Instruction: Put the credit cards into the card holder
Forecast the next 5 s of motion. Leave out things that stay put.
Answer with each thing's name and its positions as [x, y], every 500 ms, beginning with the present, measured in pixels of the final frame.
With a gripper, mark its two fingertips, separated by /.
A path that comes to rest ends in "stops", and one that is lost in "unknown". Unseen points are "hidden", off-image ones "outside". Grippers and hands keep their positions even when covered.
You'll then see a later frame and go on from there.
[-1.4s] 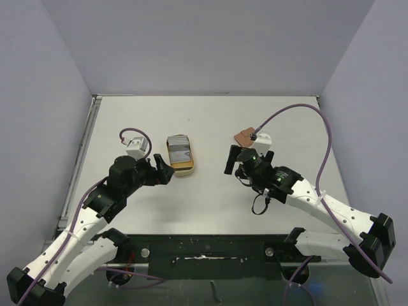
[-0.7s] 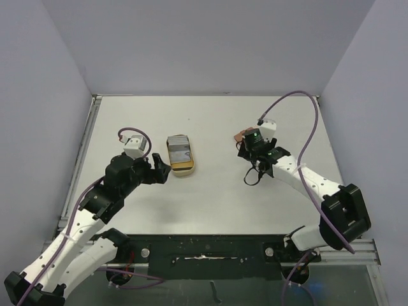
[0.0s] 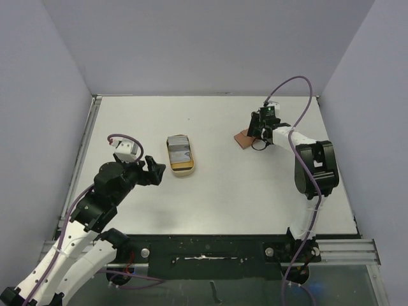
brown leather card holder with blue sleeves: [245, 138] [240, 150] [235, 161] [230, 172] [225, 182] [224, 185] [224, 185] [221, 181] [216, 181] [212, 186] [208, 187]
robot's left gripper: [146, 162]/[164, 165] [146, 162]/[164, 165] [151, 164]/[166, 167] [158, 168]/[170, 169] [156, 167]/[168, 169] [154, 166]/[166, 168] [157, 168]/[169, 169] [174, 175]/[182, 176] [180, 177]/[187, 180] [190, 176]/[199, 185] [198, 176]/[200, 179]
robot's right gripper: [251, 133]/[263, 136] [252, 136]/[262, 138] [250, 149]/[258, 151] [234, 176]/[242, 178] [223, 172]/[230, 172] [219, 179]/[226, 179] [222, 178]/[222, 178] [220, 169]/[220, 169] [218, 169]/[218, 169] [214, 172]/[214, 172] [212, 174]/[212, 174]

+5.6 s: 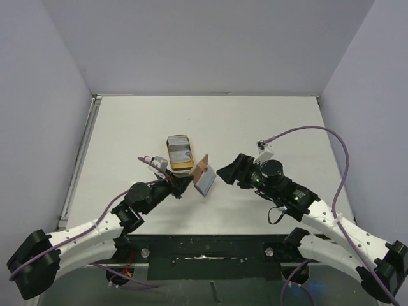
brown leather card holder with blue sleeves: [204, 176] [195, 163] [193, 160] [195, 164] [197, 169] [199, 178] [200, 193] [199, 194] stops
robot's left gripper: [193, 175]/[193, 175] [184, 162]/[184, 162] [183, 159]/[183, 159] [180, 162]/[180, 162] [177, 170]/[177, 170] [175, 183]/[180, 182] [182, 186]/[187, 186] [184, 192]/[189, 192] [184, 197]/[188, 197] [186, 196]/[190, 196] [189, 197]/[193, 197]
robot's right gripper: [218, 171]/[231, 174] [213, 172]/[221, 177] [203, 165]/[208, 174] [203, 167]/[202, 170] [207, 170]/[207, 170] [214, 176]/[215, 177] [209, 188]/[210, 188] [208, 190]/[210, 190] [208, 192]/[208, 192] [205, 191]/[205, 191] [202, 192]/[202, 192]

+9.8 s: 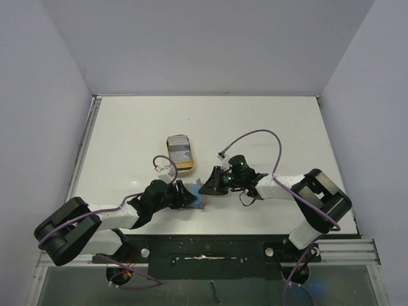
brown leather card holder with blue sleeves: [194, 194] [199, 194] [201, 197] stops
robot's left gripper: [189, 198]/[195, 198] [186, 196]/[188, 196] [188, 197]/[188, 197] [188, 199]/[188, 199] [180, 195]/[187, 193] [146, 166]/[157, 163] [149, 137]/[160, 139] [160, 130]/[170, 138] [169, 131]/[178, 143] [171, 131]/[178, 142] [172, 136]/[178, 147]
robot's right gripper: [199, 192]/[200, 193] [208, 194]/[209, 194] [218, 195]/[224, 197] [207, 188]/[217, 190] [196, 193]/[210, 193] [196, 194]/[210, 192] [198, 196]/[212, 193] stops

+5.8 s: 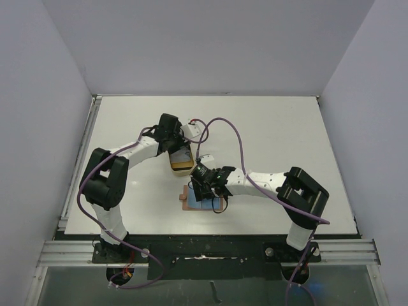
silver-grey credit card: [178, 145] [178, 145] [178, 145] [179, 145] [179, 144] [179, 142] [178, 135] [181, 142] [191, 174] [195, 195] [196, 196]
robot's left gripper: [172, 138]/[176, 145] [172, 138]/[176, 145] [172, 137]/[175, 145] [172, 137]/[175, 144] [173, 139]/[174, 142] [174, 142]/[174, 142] [174, 136]/[174, 136] [180, 143]/[180, 143] [194, 181]/[194, 181] [197, 199]/[197, 199] [196, 198]/[196, 198]
robot's right gripper: [200, 196]/[214, 192] [200, 196]/[214, 193] [200, 196]/[214, 193] [200, 196]/[214, 193] [200, 196]/[214, 193] [200, 196]/[213, 193] [199, 195]/[212, 192] [204, 191]/[212, 189] [214, 191]/[218, 191] stops

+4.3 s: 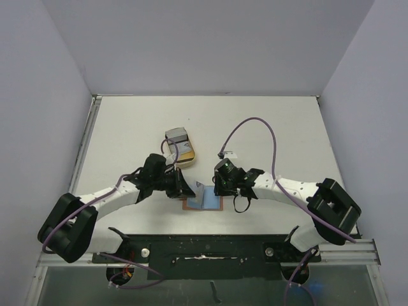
robot's left gripper: [195, 195]/[195, 195] [197, 198]/[197, 198] [196, 199]/[196, 199] [196, 201]/[196, 201] [196, 201]/[196, 201] [199, 202]/[199, 202] [197, 200]/[197, 200] [199, 202]/[199, 202] stops
robot's right gripper: [215, 191]/[219, 191] [215, 192]/[219, 191] [215, 193]/[219, 193] [216, 194]/[219, 194] [216, 195]/[219, 195] [216, 195]/[219, 195] [216, 195]/[219, 195] [216, 195]/[219, 195] [216, 198]/[221, 198] [217, 203]/[221, 203] [218, 203]/[221, 203]

